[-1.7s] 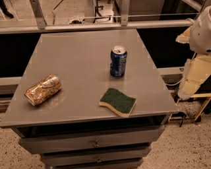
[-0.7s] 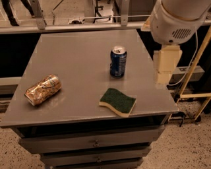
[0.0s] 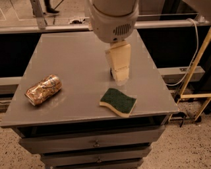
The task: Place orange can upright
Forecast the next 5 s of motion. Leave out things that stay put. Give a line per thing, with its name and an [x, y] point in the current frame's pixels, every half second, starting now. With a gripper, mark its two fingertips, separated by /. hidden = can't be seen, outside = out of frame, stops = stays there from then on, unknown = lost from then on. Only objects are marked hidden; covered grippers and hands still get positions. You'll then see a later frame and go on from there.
robot gripper: [121, 84]/[92, 29] [93, 92]/[63, 41] [80, 94]/[48, 46] [76, 91]/[41, 49] [73, 89]/[38, 52] [71, 88]/[36, 55] [65, 89]/[31, 60] [54, 92]/[24, 66] [49, 94]/[20, 67] [47, 98]/[20, 69] [45, 102]/[19, 73]

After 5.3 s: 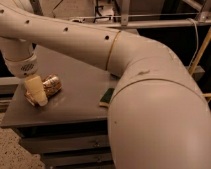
orange can: [43, 90] [43, 90] [43, 90] [43, 90] [43, 90] [43, 90] [43, 89] [42, 89] [40, 86] [39, 72] [41, 64]
robot gripper: [43, 104]/[18, 76] [40, 108]/[15, 78] [40, 109]/[15, 80] [44, 109]/[19, 80] [48, 109]/[23, 81] [49, 107]/[28, 82] [46, 103]/[32, 85] [45, 101]/[34, 85] [43, 97]/[33, 82] [41, 84]/[33, 68] [41, 76]/[34, 59]

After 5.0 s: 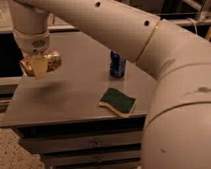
orange can: [41, 64] [46, 65] [49, 66] [50, 64] [50, 61] [51, 58] [52, 58] [55, 64] [56, 70] [59, 74] [66, 79]
robot gripper: [41, 76]/[34, 59] [42, 77]/[38, 58] [42, 77]/[39, 57] [42, 75]/[40, 55] [41, 70]/[41, 50] [40, 66]/[43, 47] [41, 65]/[44, 45] [42, 69]/[48, 50] [44, 74]/[51, 55] [46, 78]/[55, 59] [54, 83]/[62, 64]

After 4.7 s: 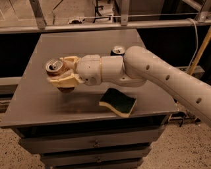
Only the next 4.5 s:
orange can: [60, 75] [69, 81] [73, 84] stops
robot gripper: [48, 80]/[56, 60] [57, 85]/[65, 66] [64, 96]/[75, 66] [70, 104]/[85, 61] [75, 100]/[91, 55] [88, 101]/[107, 52] [101, 101]/[123, 50] [103, 87]/[122, 43] [108, 66]/[127, 29] [112, 52]/[131, 18]

